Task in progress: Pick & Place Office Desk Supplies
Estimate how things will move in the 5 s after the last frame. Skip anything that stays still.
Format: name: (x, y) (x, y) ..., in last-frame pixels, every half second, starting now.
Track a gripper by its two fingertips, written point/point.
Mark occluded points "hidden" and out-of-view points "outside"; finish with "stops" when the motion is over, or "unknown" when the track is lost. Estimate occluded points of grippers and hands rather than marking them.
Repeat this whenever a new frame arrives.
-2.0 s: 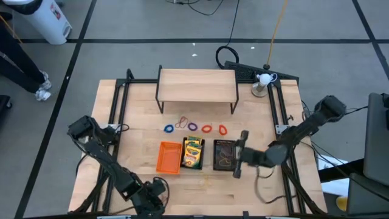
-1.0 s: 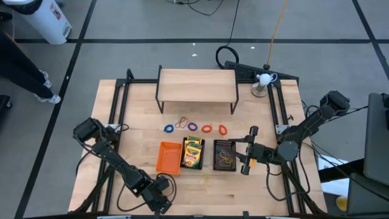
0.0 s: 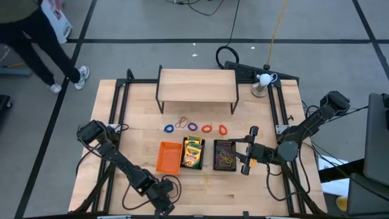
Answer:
red rubber band: hidden hidden hidden (205, 157) (208, 150) (209, 147) (209, 147) (211, 146) (224, 149) (227, 151) (222, 154)
robot's left gripper: (166, 203)/(170, 209) (170, 207)/(170, 207) (189, 191)/(189, 191) (206, 154)/(206, 154) (209, 148)/(209, 148) (210, 146)/(210, 146) (210, 148)/(210, 148) (210, 148)/(210, 148) (209, 146)/(208, 151) stops
robot's right gripper: (226, 148)/(228, 140) (226, 148)/(228, 140) (226, 148)/(228, 140) (225, 148)/(226, 140) (213, 150)/(213, 143) (209, 153)/(208, 146) (207, 148)/(208, 142) (213, 141)/(213, 141) (225, 142)/(225, 142) (226, 144)/(226, 144) (225, 146)/(226, 144)

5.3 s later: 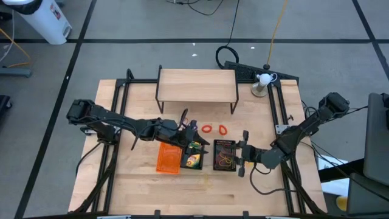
red rubber band: (219, 156) (211, 162) (208, 164) stops
black mesh basket: (224, 155) (224, 155) (224, 155) (224, 155) (224, 155) (224, 155) (224, 152) (222, 147) stops
yellow rubber band: (226, 159) (226, 159) (226, 159) (226, 159) (226, 159) (225, 159) (225, 156) (223, 150) stops
robot's left gripper: (210, 144)/(208, 152) (209, 145)/(207, 152) (201, 149)/(200, 156) (194, 163)/(194, 171) (192, 164)/(192, 172) (192, 164)/(191, 172) (191, 164)/(191, 172) (190, 164)/(190, 172) (190, 164)/(190, 172) (190, 164)/(190, 172) (189, 168)/(188, 176)
robot's right gripper: (222, 153)/(223, 148) (222, 152)/(224, 146) (222, 151)/(222, 146) (219, 168)/(219, 162) (212, 181)/(212, 177) (213, 182)/(213, 178) (212, 178)/(212, 174) (213, 176)/(213, 173) (212, 178)/(212, 174) (212, 176)/(213, 173) (203, 177)/(204, 174)

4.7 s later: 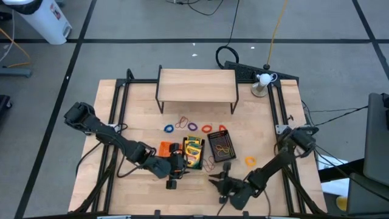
red rubber band: (208, 164) (208, 164) (208, 164) (208, 164) (208, 164) (208, 164) (211, 168) (215, 173) (216, 168) (215, 156) (214, 155)
robot's left gripper: (190, 164)/(190, 172) (187, 170)/(186, 178) (183, 175)/(182, 182) (182, 175)/(181, 183) (182, 175)/(181, 183) (182, 175)/(181, 183) (182, 175)/(181, 183) (182, 175)/(181, 183) (184, 170)/(184, 178) (185, 169)/(184, 177) (186, 167)/(186, 175)
robot's right gripper: (209, 179)/(210, 175) (203, 174)/(204, 171) (203, 176)/(205, 173) (205, 179)/(206, 176) (209, 175)/(210, 172) (208, 171)/(209, 169) (208, 173)/(209, 173) (214, 174)/(214, 174) (221, 151)/(221, 151) (220, 139)/(220, 139) (215, 149)/(216, 148)

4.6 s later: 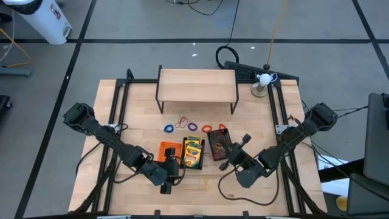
robot's left gripper: (185, 169)/(184, 177) (188, 165)/(188, 173) (201, 141)/(201, 148) (196, 137)/(197, 144) (180, 117)/(182, 123) (180, 120)/(182, 125) (182, 124)/(184, 128) (181, 119)/(184, 124) (181, 121)/(184, 125) (183, 123)/(183, 124) (187, 119)/(187, 119)
robot's right gripper: (220, 139)/(220, 139) (215, 150)/(216, 148) (216, 139)/(218, 135) (217, 156)/(217, 151) (216, 139)/(217, 135) (216, 124)/(217, 120) (215, 125)/(216, 121) stops

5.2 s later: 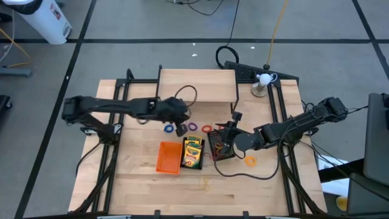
red rubber band: hidden (202, 126) (203, 125) (202, 128) (202, 129) (205, 130) (209, 130) (219, 135) (222, 138) (222, 143) (221, 146)
robot's left gripper: (189, 117)/(189, 118) (202, 123)/(202, 124) (203, 122)/(203, 122) (203, 126)/(203, 126) (203, 126)/(203, 126) (207, 131)/(207, 131) (207, 125)/(207, 125) (206, 124)/(205, 129) stops
robot's right gripper: (214, 127)/(216, 124) (214, 127)/(215, 124) (206, 135)/(207, 131) (205, 124)/(206, 120) (202, 130)/(203, 126) (202, 127)/(202, 126) (212, 127)/(212, 127) (220, 129)/(220, 129) (222, 131)/(222, 131) (222, 136)/(222, 136) (222, 142)/(222, 141)

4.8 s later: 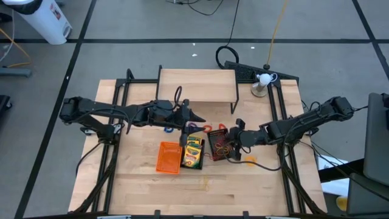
robot's left gripper: (206, 121)/(206, 128) (206, 121)/(206, 128) (203, 132)/(202, 139) (202, 130)/(202, 138) (202, 126)/(203, 134) (202, 126)/(202, 134) (201, 126)/(202, 133) stops
robot's right gripper: (222, 139)/(222, 139) (222, 144)/(222, 140) (220, 150)/(219, 143) (220, 163)/(218, 156) (217, 165)/(215, 158) (216, 163)/(215, 156) (212, 167)/(211, 160) (214, 165)/(213, 159) (213, 167)/(211, 160) (210, 168)/(209, 162) (212, 162)/(211, 156)

